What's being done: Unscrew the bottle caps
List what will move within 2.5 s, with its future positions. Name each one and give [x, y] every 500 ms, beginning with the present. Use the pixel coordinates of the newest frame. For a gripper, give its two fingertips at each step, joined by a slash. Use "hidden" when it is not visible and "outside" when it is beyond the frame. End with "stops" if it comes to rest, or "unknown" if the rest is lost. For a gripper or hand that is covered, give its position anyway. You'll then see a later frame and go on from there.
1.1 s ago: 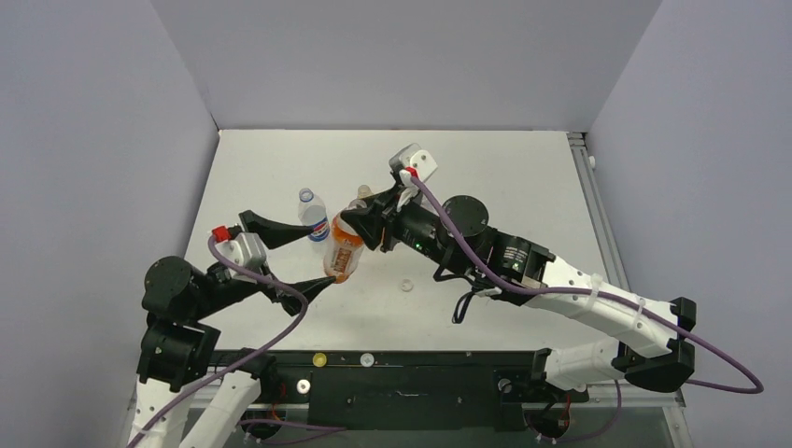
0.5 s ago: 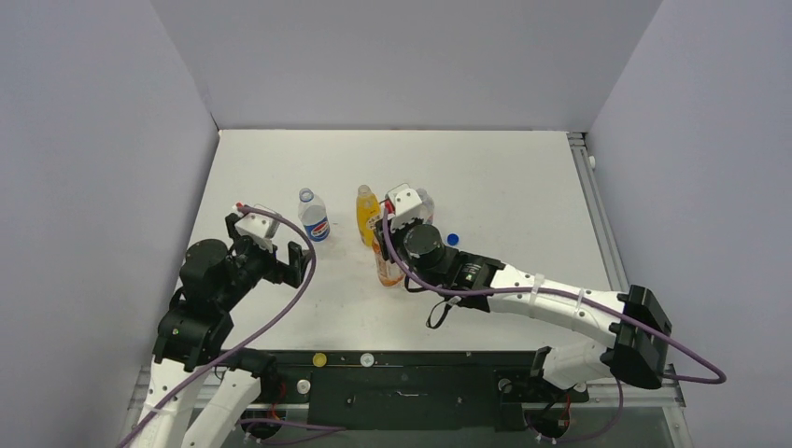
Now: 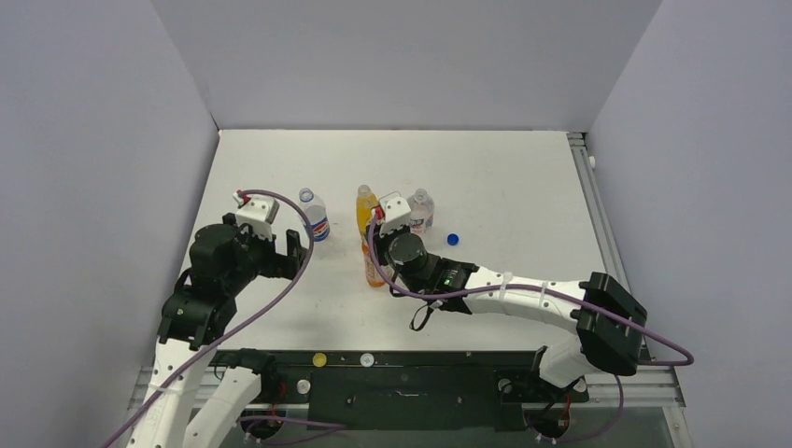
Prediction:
robot's left gripper: [270, 239]/[307, 249] [260, 235]/[299, 242] [259, 230]/[298, 238] [224, 217]/[261, 215] [250, 235]/[280, 234] [261, 230]/[291, 230]
robot's right gripper: [367, 231]/[375, 228] [359, 238]/[379, 230] [354, 237]/[384, 224] [423, 178]/[456, 178] [575, 217]/[598, 241] [561, 226]/[586, 245]

